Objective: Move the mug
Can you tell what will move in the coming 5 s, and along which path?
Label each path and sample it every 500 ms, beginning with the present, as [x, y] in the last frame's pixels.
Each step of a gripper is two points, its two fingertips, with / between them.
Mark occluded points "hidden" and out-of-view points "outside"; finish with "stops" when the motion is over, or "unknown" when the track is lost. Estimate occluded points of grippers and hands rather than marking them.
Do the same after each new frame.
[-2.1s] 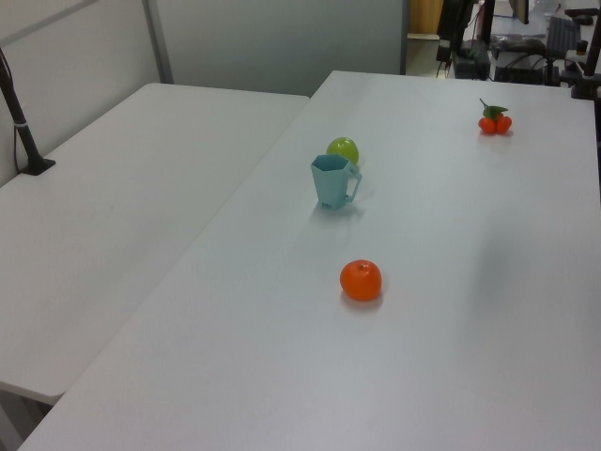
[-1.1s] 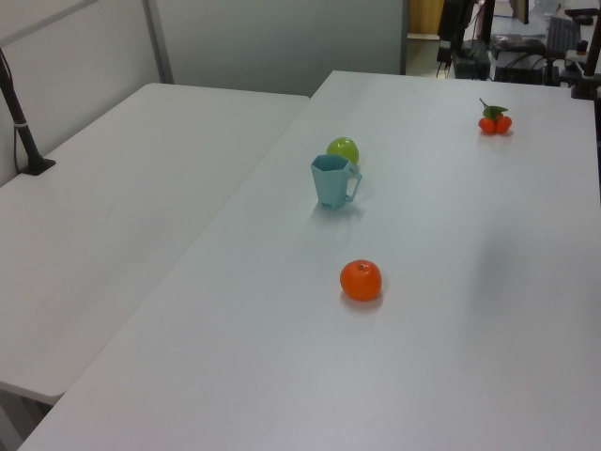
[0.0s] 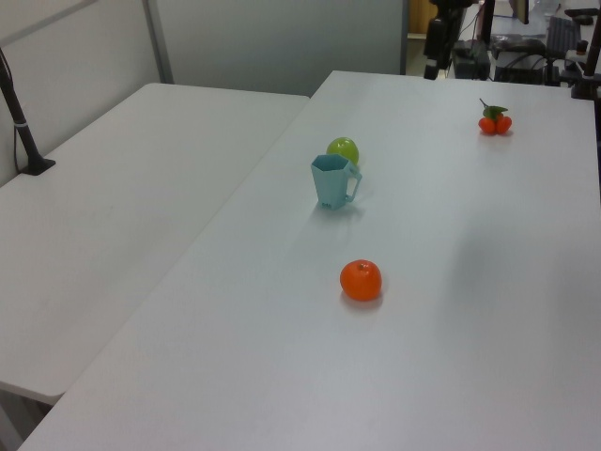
gripper: [440, 69]/[429, 79] [409, 85]/[395, 94] [392, 109]/[377, 118] [381, 137]/[367, 149] [369, 160]/[356, 172] [364, 173]/[352, 187] [361, 182]/[350, 195] [355, 185]/[346, 195] stops

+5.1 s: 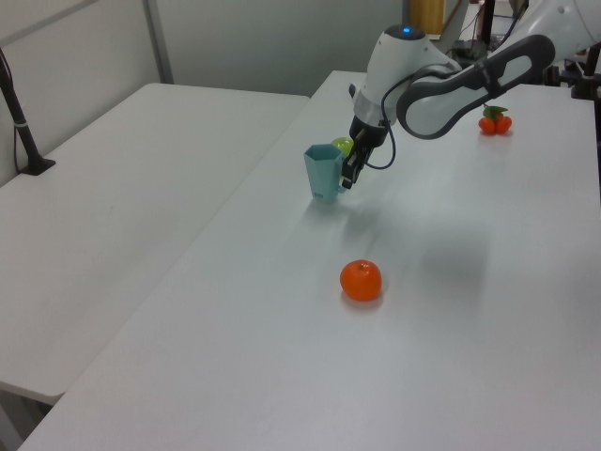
teal hexagonal mug: [327, 172] [332, 135] [365, 105] [410, 101] [454, 123] [468, 154] [470, 173] [472, 178] stops
gripper: [351, 183]/[347, 187] [355, 147]/[351, 152] [387, 110]/[382, 114] [436, 101]/[433, 106] [490, 123]/[490, 127] [497, 156]/[496, 161] [499, 180]/[498, 185] [499, 180]/[498, 186] [502, 178]/[500, 191] [498, 127]/[495, 145] [492, 74]/[480, 89]

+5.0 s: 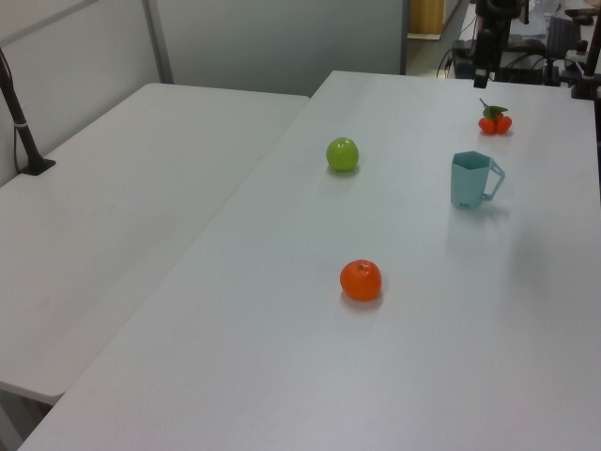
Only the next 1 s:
gripper: [492, 74]/[480, 89] [486, 61]/[467, 76] [464, 62]/[450, 77]

